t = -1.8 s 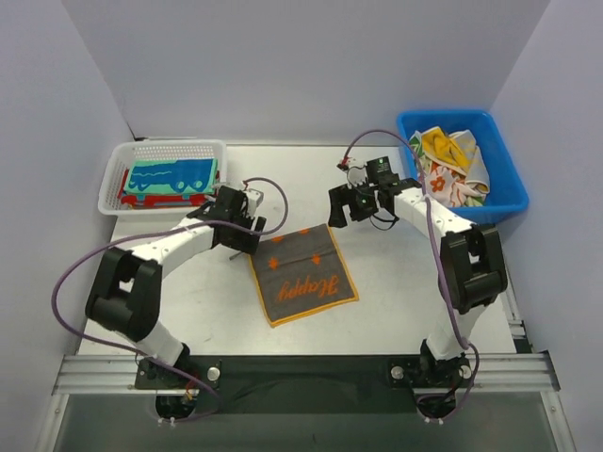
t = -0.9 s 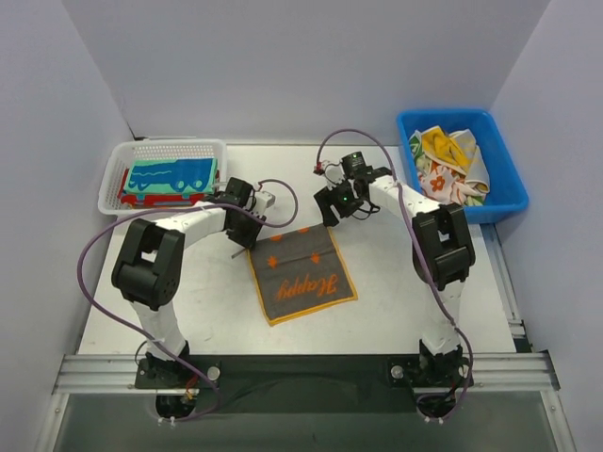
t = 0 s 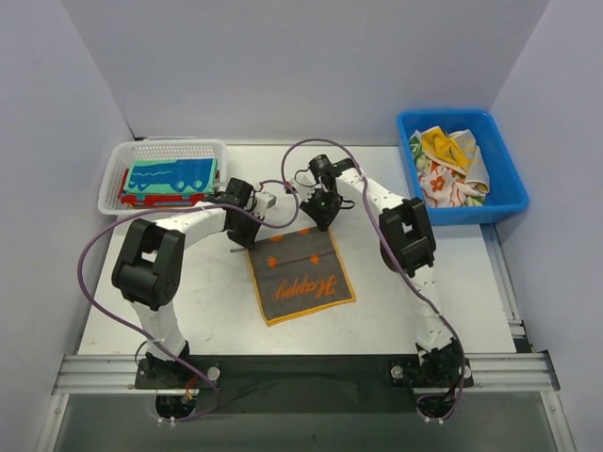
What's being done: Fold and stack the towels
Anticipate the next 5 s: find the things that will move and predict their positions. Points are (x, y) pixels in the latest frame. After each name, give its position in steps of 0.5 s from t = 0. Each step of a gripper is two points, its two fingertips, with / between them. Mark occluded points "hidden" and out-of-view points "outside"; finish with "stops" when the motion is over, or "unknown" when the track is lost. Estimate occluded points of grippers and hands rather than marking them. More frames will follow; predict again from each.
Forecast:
grey and orange towel: (301, 274) (300, 269) (297, 239) (297, 249) (292, 227) (290, 226) (290, 232) (291, 235) (293, 237) (289, 228) (286, 225)
robot's left gripper: (251, 246)/(252, 247) (249, 238)/(251, 239) (251, 212)/(253, 214) (251, 238)/(253, 239) (243, 194)/(245, 195) (247, 195)/(249, 196) (246, 208)/(247, 209) (246, 219)/(248, 220) (247, 225)/(248, 226) (220, 203)/(246, 212) (234, 197)/(262, 199)
robot's right gripper: (319, 227)/(320, 225) (323, 219)/(323, 219) (333, 201)/(333, 201) (332, 223)/(332, 223) (325, 176)/(325, 176) (325, 182)/(325, 182) (323, 188)/(323, 188) (322, 191)/(322, 190) (322, 197)/(322, 197) (305, 174)/(323, 157) (316, 195)/(327, 190)

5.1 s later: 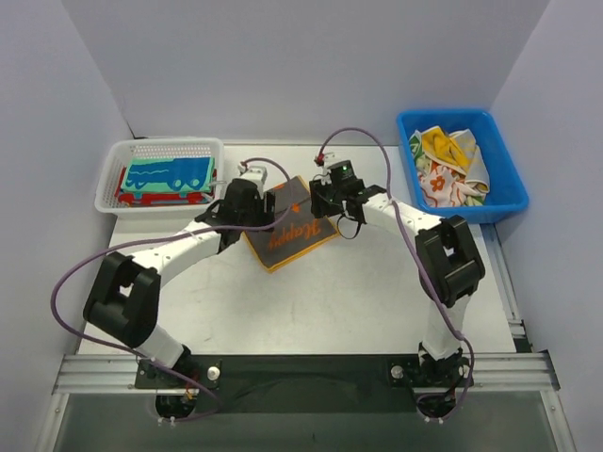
grey and orange towel: (285, 224) (295, 235) (309, 251) (308, 251) (315, 254) (317, 256) (317, 256) (317, 257) (316, 257) (309, 261) (301, 262)
robot's left gripper: (250, 215)/(273, 217) (284, 268)/(303, 266) (298, 264)/(321, 264) (266, 265)/(271, 265) (268, 285)/(283, 282) (239, 272)/(258, 265) (222, 288)/(246, 273) (228, 285)/(250, 269) (257, 274)/(278, 258) (272, 265)/(275, 263) (264, 256)/(266, 256)
robot's right gripper: (313, 210)/(322, 206) (327, 235)/(336, 234) (337, 225)/(348, 222) (327, 283)/(334, 282) (345, 273)/(353, 272) (290, 272)/(298, 266) (267, 296)/(275, 287) (276, 290)/(276, 290) (278, 279)/(278, 279) (277, 281)/(277, 280) (293, 255)/(297, 254)

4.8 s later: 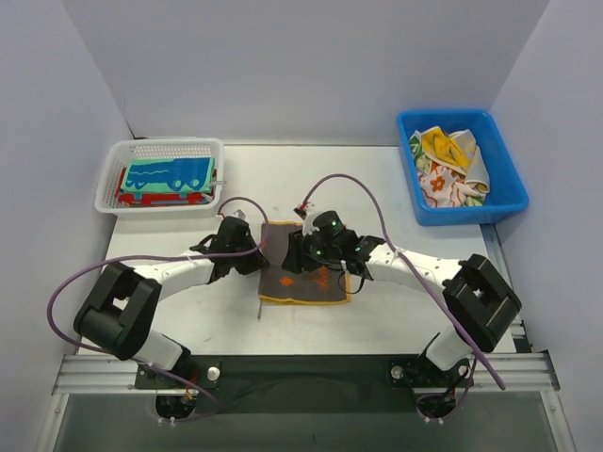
grey and orange towel: (304, 263) (293, 261) (288, 264) (287, 266) (291, 265) (294, 266) (297, 266) stops
robot's left gripper: (267, 264)/(268, 263) (262, 250)/(264, 250) (261, 251)/(263, 251) (286, 253)/(288, 253) (286, 259)/(288, 259) (284, 257)/(286, 257) (291, 256)/(293, 256) (301, 260)/(303, 261) (306, 261)/(309, 261) (300, 264)/(313, 263) (282, 253)/(298, 250)
robot's right gripper: (285, 265)/(291, 262) (287, 263)/(289, 263) (281, 261)/(281, 261) (274, 257)/(274, 257) (282, 254)/(284, 255) (304, 251)/(305, 251) (311, 259)/(312, 259) (309, 257)/(310, 258) (308, 257)/(309, 258) (307, 256)/(309, 257) (310, 259)/(313, 261)

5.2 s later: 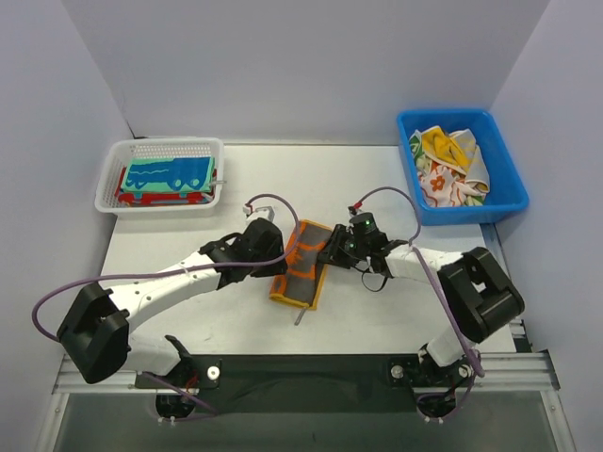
grey and orange towel: (302, 265) (302, 265) (302, 265) (312, 263) (313, 263) (317, 265) (322, 262) (318, 257) stops
robot's left gripper: (270, 267)/(287, 265) (270, 273)/(286, 272) (273, 273)/(287, 272) (279, 271)/(293, 271) (292, 271)/(299, 272) (302, 289)/(305, 288) (303, 288)/(307, 287) (287, 267)/(297, 266) (271, 280)/(285, 279) (216, 239)/(248, 238) (198, 248)/(231, 249)
robot's right gripper: (319, 259)/(323, 260) (323, 257)/(328, 258) (306, 256)/(310, 257) (324, 267)/(327, 268) (303, 222)/(306, 223) (293, 227)/(295, 229) (318, 208)/(320, 210) (335, 208)/(339, 209) (320, 270)/(326, 270) (311, 283)/(318, 285) (311, 286)/(317, 289)

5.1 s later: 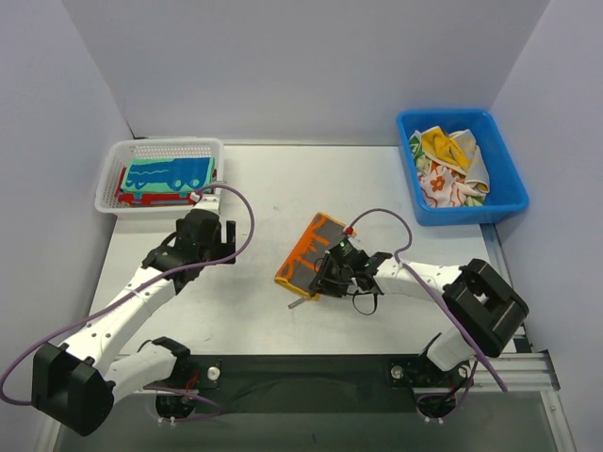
grey and orange towel: (314, 256) (315, 257) (316, 258) (318, 258) (319, 255) (321, 253) (322, 253) (323, 253) (325, 254) stops
robot's left gripper: (198, 248)/(230, 248) (197, 248)/(229, 248) (201, 248)/(231, 249) (253, 276)/(277, 279) (263, 285)/(282, 285) (268, 278)/(285, 276) (265, 281)/(282, 279) (272, 277)/(288, 276) (277, 276)/(284, 275) (277, 276)/(285, 275) (261, 276)/(280, 273)
robot's right gripper: (312, 288)/(317, 290) (315, 283)/(315, 283) (321, 289)/(321, 289) (322, 292)/(322, 292) (320, 287)/(320, 287) (319, 283)/(319, 283) (321, 277)/(321, 277) (321, 277)/(321, 277) (323, 274)/(323, 274) (327, 289)/(327, 289) (326, 291)/(332, 294)

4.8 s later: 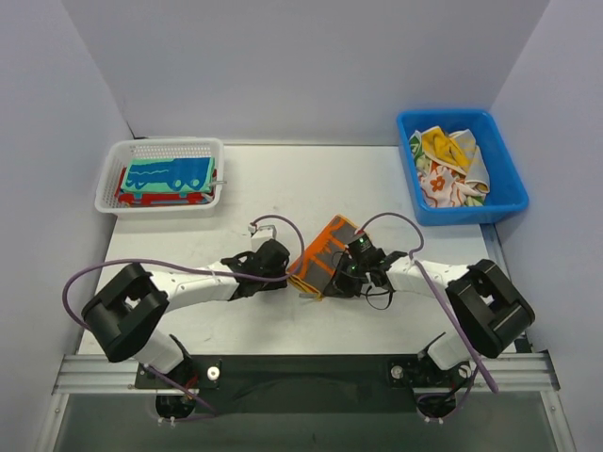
grey and orange towel: (329, 256) (328, 256) (327, 255) (325, 255) (322, 255) (318, 254) (315, 255) (311, 256) (310, 257) stops
robot's left gripper: (270, 279)/(284, 277) (274, 263)/(291, 261) (300, 282)/(311, 283) (280, 266)/(298, 266) (211, 227)/(240, 218) (193, 264)/(220, 251) (201, 264)/(227, 251) (241, 275)/(262, 259) (205, 260)/(230, 243) (187, 258)/(215, 243) (189, 259)/(216, 244)
robot's right gripper: (325, 294)/(326, 294) (333, 269)/(338, 270) (346, 235)/(349, 237) (353, 243)/(357, 246) (289, 262)/(304, 249) (278, 294)/(284, 280) (277, 281)/(277, 281) (277, 265)/(277, 265) (263, 290)/(272, 271) (262, 286)/(270, 271) (262, 279)/(265, 273)

